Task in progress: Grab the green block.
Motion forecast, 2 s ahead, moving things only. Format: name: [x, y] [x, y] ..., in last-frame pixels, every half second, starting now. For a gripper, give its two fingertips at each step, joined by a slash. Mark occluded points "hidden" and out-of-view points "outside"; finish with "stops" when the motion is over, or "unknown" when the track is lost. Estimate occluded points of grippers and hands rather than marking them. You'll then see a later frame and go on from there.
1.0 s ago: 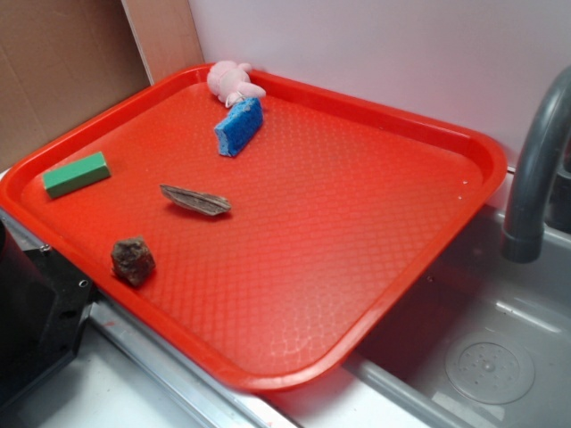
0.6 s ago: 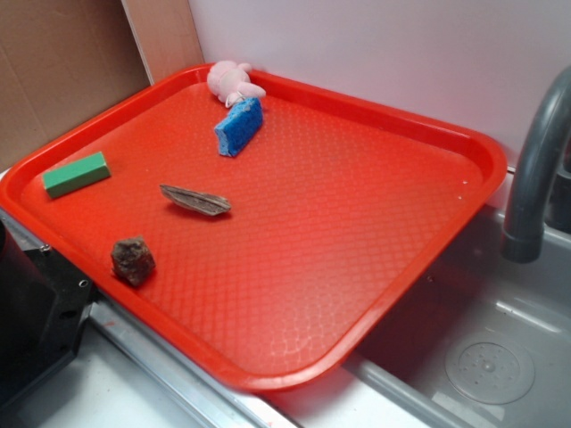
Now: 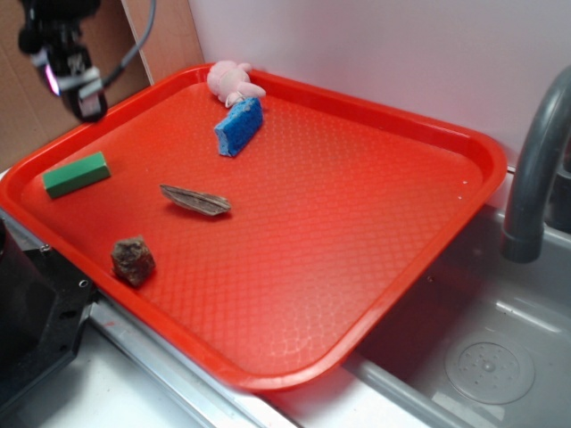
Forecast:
green block: [77, 175] [77, 175] [77, 175] [83, 180] [75, 133]
robot's right gripper: [67, 84]/[92, 103] [50, 124]/[76, 149] [67, 154]/[90, 178] [87, 173]/[102, 195] [80, 145]/[83, 170]

